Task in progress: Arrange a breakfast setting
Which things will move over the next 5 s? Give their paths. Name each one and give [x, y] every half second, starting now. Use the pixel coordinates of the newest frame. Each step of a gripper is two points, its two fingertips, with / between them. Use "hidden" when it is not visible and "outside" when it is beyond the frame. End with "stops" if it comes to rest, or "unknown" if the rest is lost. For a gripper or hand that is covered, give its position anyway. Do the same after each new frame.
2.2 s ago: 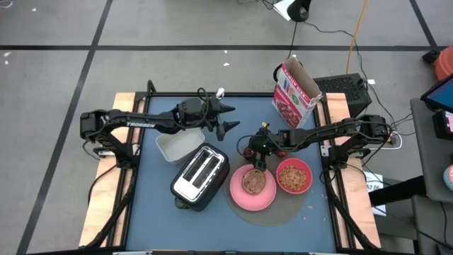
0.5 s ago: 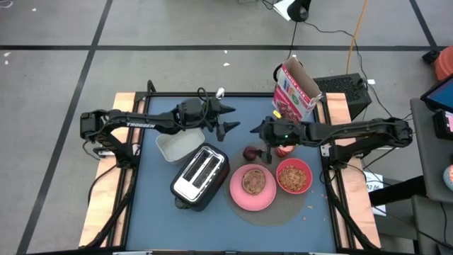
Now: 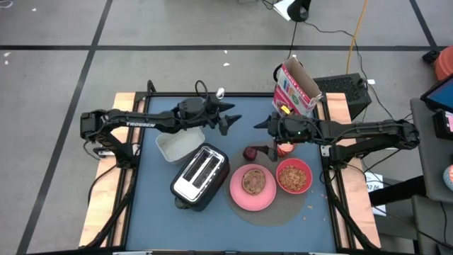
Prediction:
robot's left gripper: [235, 106]/[241, 116] [216, 91]/[225, 96] [212, 93]/[220, 98] [212, 99]/[221, 104] [213, 97]/[221, 102] [213, 97]/[221, 102] [215, 97]/[223, 102] [215, 97]/[223, 101] [216, 97]/[222, 101] [218, 98]/[222, 101] [220, 101]/[222, 102]

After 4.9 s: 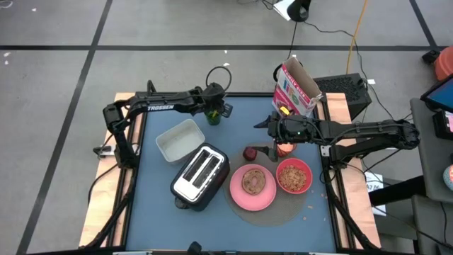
spoon with orange handle: [217, 104] [216, 103] [216, 103] [221, 97] [237, 115] [241, 128] [241, 129] [241, 129] [241, 129] [242, 129] [249, 130]
robot's left gripper: [220, 101]/[222, 102] [221, 101]/[221, 101] [221, 99]/[222, 99] [222, 92]/[222, 93] [240, 108]/[240, 109] [243, 125]/[243, 126] [243, 126]/[243, 126] [243, 125]/[243, 126] [243, 125]/[243, 126] [243, 124]/[244, 127] [241, 125]/[242, 131]
robot's right gripper: [252, 147]/[254, 127] [252, 147]/[254, 127] [252, 147]/[254, 127] [252, 146]/[254, 127] [248, 140]/[250, 120] [242, 148]/[241, 128] [240, 145]/[240, 131] [240, 140]/[240, 136] [240, 139]/[240, 137] [240, 139]/[240, 138] [249, 139]/[249, 138]

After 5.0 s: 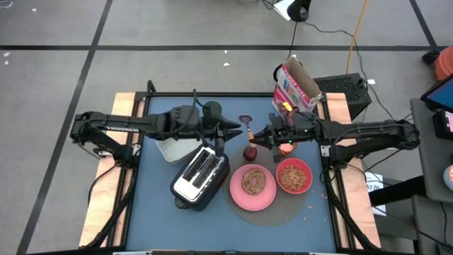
spoon with orange handle: [249, 130] [273, 134] [289, 144] [297, 152] [313, 160] [318, 169] [319, 176] [316, 178] [313, 179] stops
robot's right gripper: [249, 139]/[249, 138] [275, 146]/[275, 145] [293, 156]/[294, 156] [299, 166]/[299, 166] [317, 172]/[318, 172] [327, 178]/[328, 178] [324, 185]/[326, 184] [320, 187]/[321, 187] [314, 190]/[315, 190] [311, 193]/[312, 193] [311, 192]/[313, 192]

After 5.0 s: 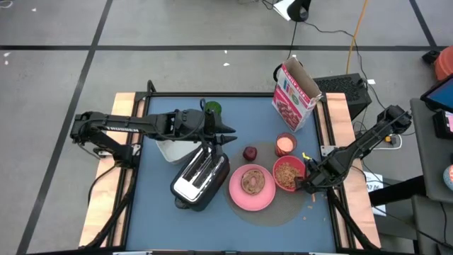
robot's left gripper: [235, 131]/[237, 138] [235, 131]/[237, 138] [235, 131]/[237, 138] [235, 131]/[237, 138] [229, 128]/[230, 135] [210, 123]/[211, 130] [186, 122]/[187, 129] [173, 129]/[174, 136] [174, 134]/[174, 141] [179, 139]/[179, 145] [178, 141]/[178, 147]
robot's right gripper: [311, 192]/[313, 192] [313, 191]/[315, 191] [313, 191]/[315, 191] [313, 191]/[316, 191] [314, 192]/[317, 192] [314, 188]/[316, 188] [305, 176]/[307, 176] [306, 160]/[306, 159] [303, 145]/[304, 143] [304, 140]/[304, 138] [305, 139]/[305, 137]

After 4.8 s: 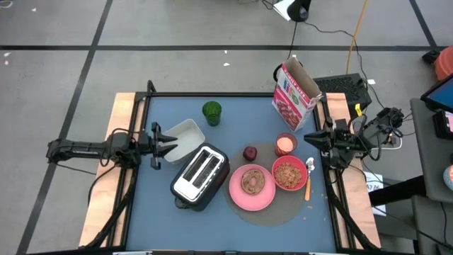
robot's right gripper: [305, 140]/[305, 137] [305, 139]/[305, 136] [295, 137]/[296, 135] [290, 133]/[291, 130] [282, 140]/[283, 138] [279, 153]/[279, 151] [279, 164]/[279, 161] [279, 164]/[279, 161] [279, 164]/[279, 161] [281, 160]/[281, 157] [282, 154]/[282, 151]

